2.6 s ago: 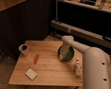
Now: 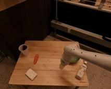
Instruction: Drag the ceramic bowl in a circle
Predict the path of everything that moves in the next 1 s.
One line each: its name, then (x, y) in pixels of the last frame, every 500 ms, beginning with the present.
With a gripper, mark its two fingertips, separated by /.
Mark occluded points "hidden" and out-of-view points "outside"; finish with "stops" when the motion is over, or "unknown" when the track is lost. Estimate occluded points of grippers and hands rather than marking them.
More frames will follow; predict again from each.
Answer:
robot's right gripper: (61, 68)/(61, 68) (58, 67)/(58, 67) (58, 64)/(56, 66)

